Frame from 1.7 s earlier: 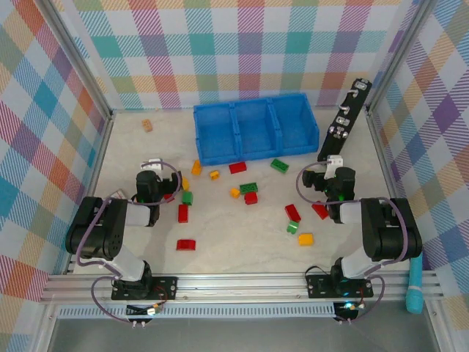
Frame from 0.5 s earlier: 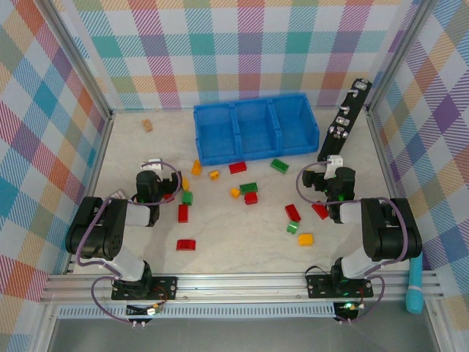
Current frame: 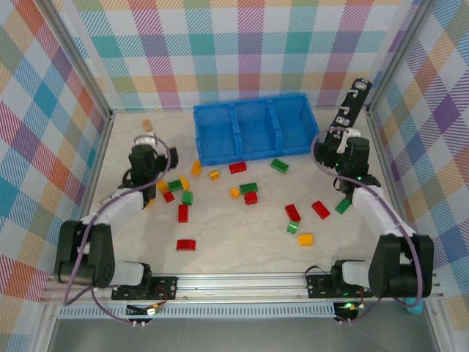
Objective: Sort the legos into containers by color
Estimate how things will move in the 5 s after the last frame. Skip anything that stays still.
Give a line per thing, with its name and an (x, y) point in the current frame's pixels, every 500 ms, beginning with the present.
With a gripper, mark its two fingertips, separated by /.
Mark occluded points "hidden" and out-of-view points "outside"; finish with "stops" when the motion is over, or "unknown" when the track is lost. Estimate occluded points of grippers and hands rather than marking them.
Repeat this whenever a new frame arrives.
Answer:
long green brick: (343, 206) (343, 206) (343, 206) (343, 206) (342, 207) (341, 207) hidden hidden hidden (283, 127) (284, 128)
robot's left gripper: (144, 154)/(170, 150) (150, 125)/(179, 126) (151, 131)/(180, 133) (151, 133)/(179, 135) (151, 133)/(180, 135) (155, 133)/(183, 135) (157, 131)/(185, 133) (143, 136)/(173, 137) (136, 141)/(166, 140) (141, 143)/(171, 142) (148, 141)/(177, 142)
robot's right gripper: (320, 146)/(345, 151) (329, 182)/(352, 198) (337, 196)/(353, 213) (340, 197)/(351, 209) (343, 202)/(350, 210) (343, 194)/(349, 200) (339, 135)/(347, 139) (300, 102)/(308, 103) (280, 114)/(288, 113) (278, 119)/(292, 117) (280, 141)/(299, 140)

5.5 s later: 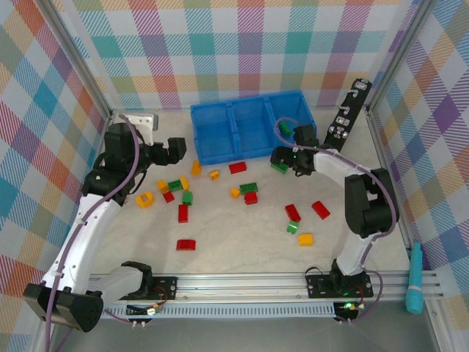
long green brick: (279, 166) (279, 166) (279, 166) (283, 167) (286, 152) (288, 126) (288, 126) (298, 128) stops
robot's left gripper: (153, 138)/(181, 140) (152, 138)/(181, 142) (153, 141)/(181, 145) (155, 142)/(183, 146) (155, 141)/(183, 145) (151, 144)/(179, 146) (143, 146)/(173, 148) (145, 145)/(174, 147) (144, 148)/(173, 150) (155, 147)/(183, 150) (158, 145)/(185, 148)
robot's right gripper: (275, 160)/(297, 166) (273, 160)/(293, 170) (273, 161)/(293, 170) (279, 165)/(293, 169) (283, 161)/(298, 164) (288, 120)/(303, 122) (284, 117)/(299, 119) (282, 116)/(299, 119) (292, 122)/(306, 124) (311, 198)/(335, 202) (309, 214)/(336, 219)

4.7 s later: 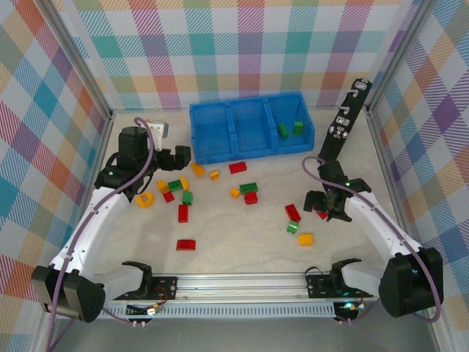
long red brick: (320, 210) (320, 210) (320, 210) (320, 214) (320, 190) (308, 134) (267, 125) (254, 128) (258, 138) stops
robot's left gripper: (159, 147)/(186, 149) (156, 144)/(183, 147) (155, 145)/(183, 147) (155, 146)/(182, 148) (155, 146)/(183, 148) (153, 146)/(181, 149) (146, 150)/(175, 153) (145, 151)/(175, 155) (147, 151)/(176, 154) (153, 148)/(181, 152) (156, 148)/(184, 151)
robot's right gripper: (312, 207)/(339, 213) (310, 213)/(335, 218) (312, 207)/(333, 210) (315, 210)/(327, 211) (317, 200)/(326, 202) (307, 115)/(316, 116) (256, 101)/(263, 100) (246, 121)/(256, 118) (254, 123)/(268, 120) (284, 183)/(303, 181) (283, 207)/(303, 209)

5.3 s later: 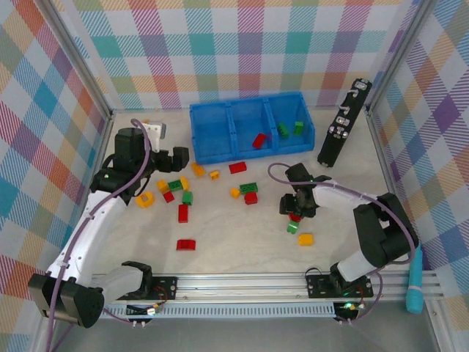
long red brick: (292, 213) (296, 212) (284, 145) hidden hidden (246, 135) stops
robot's left gripper: (157, 148)/(184, 151) (157, 148)/(184, 151) (153, 148)/(181, 151) (144, 155)/(173, 158) (142, 158)/(172, 160) (145, 158)/(174, 159) (149, 155)/(177, 155) (152, 152)/(180, 153) (151, 156)/(179, 157) stops
robot's right gripper: (285, 211)/(300, 213) (290, 208)/(299, 209) (277, 141)/(286, 140) (252, 110)/(260, 109) (242, 121)/(250, 120) (243, 130)/(254, 127) (245, 144)/(263, 141) (232, 174)/(254, 171) (225, 168)/(247, 165) (231, 169)/(248, 165) (237, 169)/(251, 166)

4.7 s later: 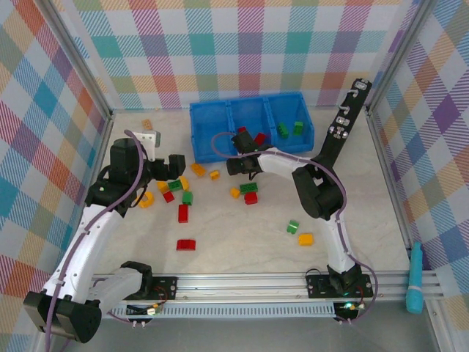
robot's left gripper: (152, 156)/(180, 158) (152, 156)/(180, 158) (152, 156)/(180, 158) (150, 163)/(178, 163) (153, 168)/(180, 165) (178, 172)/(200, 165) (196, 181)/(214, 172) (205, 178)/(220, 169) (209, 175)/(218, 170) (210, 176)/(216, 173) (208, 143)/(215, 140)
robot's right gripper: (233, 168)/(249, 165) (242, 170)/(256, 166) (250, 137)/(265, 133) (245, 119)/(258, 116) (241, 129)/(258, 126) (246, 125)/(265, 120) (264, 150)/(286, 145) (269, 165)/(291, 161) (270, 165)/(292, 161) (267, 166)/(288, 162) (275, 183)/(297, 182)

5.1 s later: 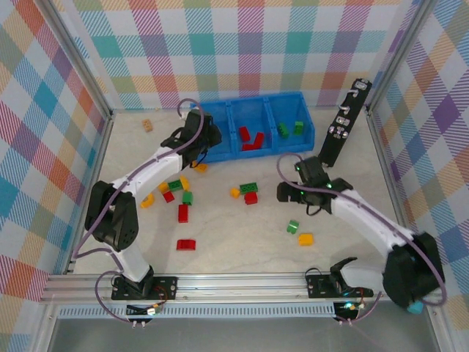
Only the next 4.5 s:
small green brick: (292, 227) (292, 227) (292, 227) (292, 227) (292, 227) (289, 208) hidden (283, 136) (286, 133) (289, 130)
robot's left gripper: (208, 136)/(215, 133) (214, 133)/(221, 130) (212, 134)/(224, 129) (207, 132)/(220, 128) (203, 146)/(217, 145) (227, 198)/(239, 207) (254, 217)/(263, 233) (281, 227)/(288, 247) (295, 229)/(299, 251) (302, 229)/(305, 250)
robot's right gripper: (282, 193)/(305, 193) (299, 220)/(322, 228) (297, 224)/(319, 233) (286, 220)/(306, 228) (286, 223)/(298, 227) (286, 201)/(295, 204) (288, 138)/(296, 139) (279, 123)/(288, 123) (274, 122)/(291, 120) (284, 111)/(306, 108)

